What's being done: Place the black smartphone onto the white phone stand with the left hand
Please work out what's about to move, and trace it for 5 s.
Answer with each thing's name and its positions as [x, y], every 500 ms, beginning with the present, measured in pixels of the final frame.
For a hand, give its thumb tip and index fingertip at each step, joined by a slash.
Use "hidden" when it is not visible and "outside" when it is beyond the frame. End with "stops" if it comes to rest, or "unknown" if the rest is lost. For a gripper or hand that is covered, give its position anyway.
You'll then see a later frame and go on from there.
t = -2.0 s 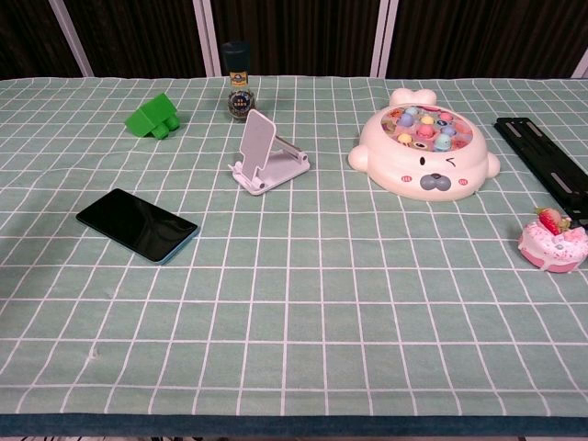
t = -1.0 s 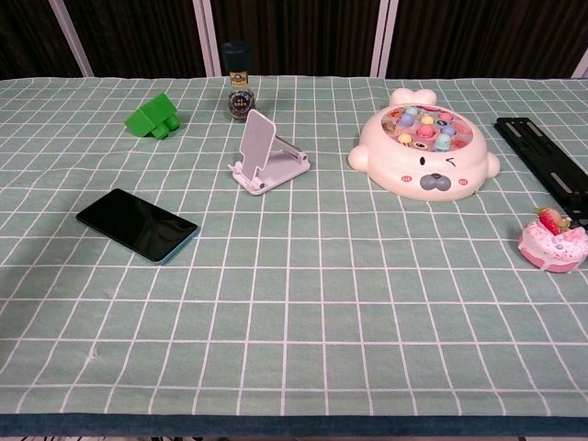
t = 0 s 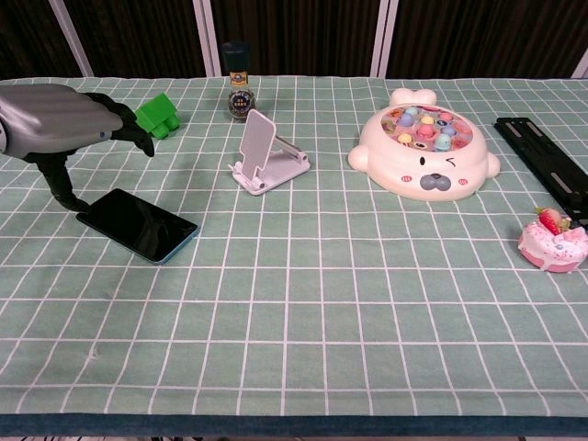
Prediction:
black smartphone: [138, 226] [138, 226] [138, 226] [138, 225] [144, 212] [168, 169] [214, 121] [239, 100] [241, 96] [239, 99] [243, 108]
left five-fingered robot hand: [88, 209]/[151, 154] [97, 237]/[157, 188] [103, 247]/[157, 204] [107, 247]/[157, 207] [117, 235]/[162, 192] [152, 198]/[179, 147] [215, 155]/[214, 105] [250, 130]/[232, 90] [256, 121]/[233, 88] [256, 123]/[233, 93] [260, 131]/[235, 101]

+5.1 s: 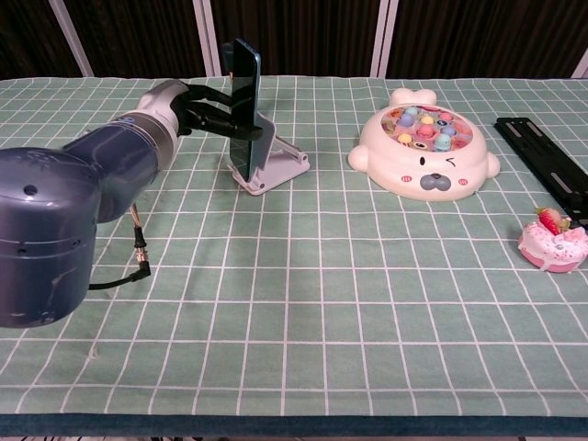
black smartphone: [244, 110] [248, 115] [249, 112] [244, 110] [245, 117] [249, 122] [254, 124] [259, 125] stops
left five-fingered robot hand: [261, 133]/[236, 103] [265, 139]/[239, 107] [267, 135]/[241, 105] [264, 133]/[238, 103] [264, 139]/[239, 110] [266, 144]/[242, 114] [270, 147]/[245, 115] [273, 149]/[250, 117] [270, 148]/[252, 119] [268, 152]/[248, 117] [272, 160]/[237, 110]

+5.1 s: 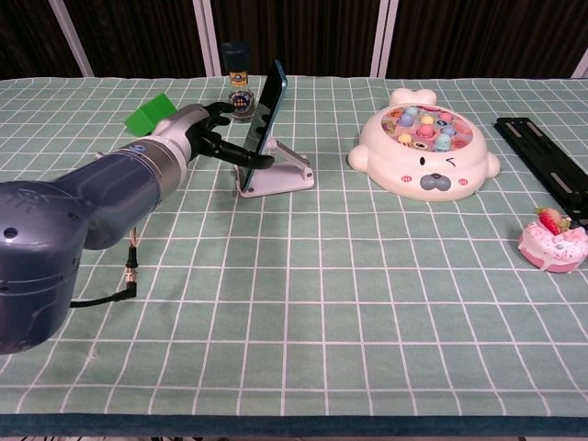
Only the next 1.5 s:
left five-fingered robot hand: [273, 162]/[234, 108] [254, 160]/[216, 101] [154, 152]/[132, 60] [43, 157]/[44, 14]

